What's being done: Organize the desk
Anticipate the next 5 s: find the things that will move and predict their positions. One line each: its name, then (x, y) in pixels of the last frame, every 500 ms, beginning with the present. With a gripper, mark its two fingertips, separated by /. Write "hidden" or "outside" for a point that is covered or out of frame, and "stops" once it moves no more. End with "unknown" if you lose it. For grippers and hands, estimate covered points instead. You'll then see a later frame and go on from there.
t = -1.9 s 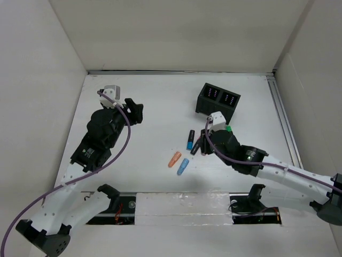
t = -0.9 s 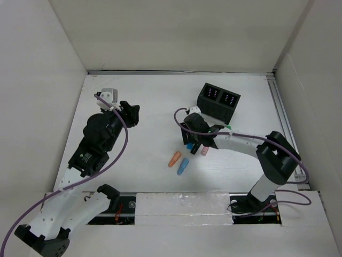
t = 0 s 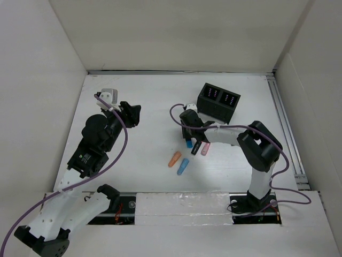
black highlighter with blue cap: (188, 138) (183, 118) (207, 80) hidden hidden (208, 96) stops
black highlighter with pink cap: (197, 145) (197, 145) (197, 145) (197, 145) (197, 145) (197, 145) (197, 145) (195, 144) (194, 142) (193, 135) hidden
robot's right gripper: (185, 132)/(189, 132) (180, 112)/(185, 111) (208, 72)/(212, 72) (214, 73)/(218, 73) (211, 80)/(221, 82) (201, 105)/(201, 105) (192, 140)/(203, 139) (191, 142)/(199, 142) (191, 138)/(196, 138) (191, 126)/(195, 126) (214, 75)/(218, 76)

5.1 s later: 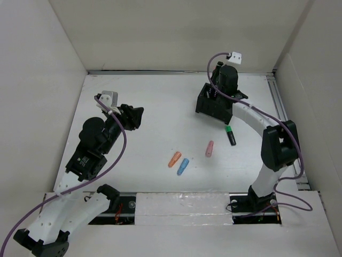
black highlighter with green cap: (230, 135) (230, 135) (230, 135) (230, 135) (230, 135) hidden hidden hidden hidden hidden (208, 91)
robot's left gripper: (132, 106)/(142, 107) (132, 106)/(142, 107) (133, 106)/(142, 108) (131, 106)/(141, 108) (131, 107)/(141, 109) (127, 107)/(137, 109) (126, 107)/(136, 109) (126, 108)/(136, 111) (120, 110)/(130, 114) (123, 108)/(133, 112) (126, 107)/(136, 110)
robot's right gripper: (215, 71)/(219, 72) (214, 80)/(221, 82) (229, 101)/(229, 101) (229, 127)/(238, 132) (226, 128)/(234, 132) (224, 135)/(231, 139) (219, 137)/(227, 140) (218, 138)/(225, 140) (219, 141)/(222, 142) (215, 141)/(219, 141) (199, 100)/(201, 101)

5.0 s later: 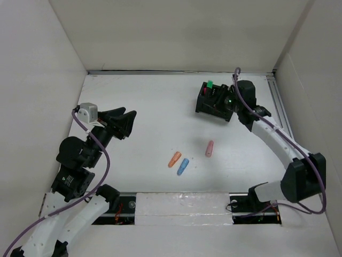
black highlighter with green cap: (208, 92) (200, 85) (212, 92) (212, 94) (210, 95) (209, 96) hidden (213, 97) stops
robot's right gripper: (203, 102)/(205, 103) (196, 91)/(196, 94) (207, 97)/(207, 100) (207, 98)/(206, 101) (203, 98)/(203, 101) (202, 96)/(202, 101) (204, 89)/(204, 92) (208, 120)/(218, 122) (207, 151)/(217, 150) (208, 149)/(212, 149) (209, 128)/(214, 128)

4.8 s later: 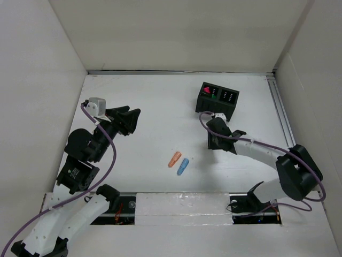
translucent blue correction tape: (183, 167) (183, 167) (183, 167) (183, 167) (183, 167) (183, 166) (182, 166) (182, 166) (189, 158) (212, 122) (226, 98)
robot's right gripper: (210, 144)/(214, 144) (225, 98)/(230, 99) (224, 92)/(228, 93) (223, 96)/(232, 98) (204, 109)/(204, 109) (183, 168)/(192, 163) (177, 170)/(187, 165) (179, 162)/(185, 160) (186, 160)/(190, 158) (211, 105)/(216, 106) (233, 87)/(237, 89)

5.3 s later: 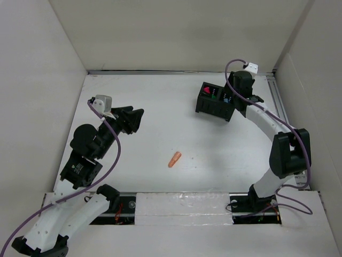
translucent orange correction tape: (175, 159) (175, 159) (175, 159) (173, 158) (175, 150) (184, 131) (230, 93) (232, 92) hidden hidden hidden
robot's left gripper: (133, 106)/(143, 109) (133, 106)/(143, 109) (133, 106)/(143, 109) (133, 106)/(143, 109) (125, 106)/(135, 107) (122, 105)/(132, 105) (123, 106)/(134, 106) (124, 106)/(135, 106) (124, 106)/(135, 107) stops
robot's right gripper: (228, 85)/(239, 89) (186, 123)/(189, 122) (174, 163)/(183, 158) (167, 159)/(177, 154) (167, 153)/(171, 151) (179, 129)/(184, 128) (234, 81)/(239, 83) (235, 83)/(240, 84) (223, 81)/(230, 82) (183, 122)/(183, 122) (178, 161)/(181, 159)

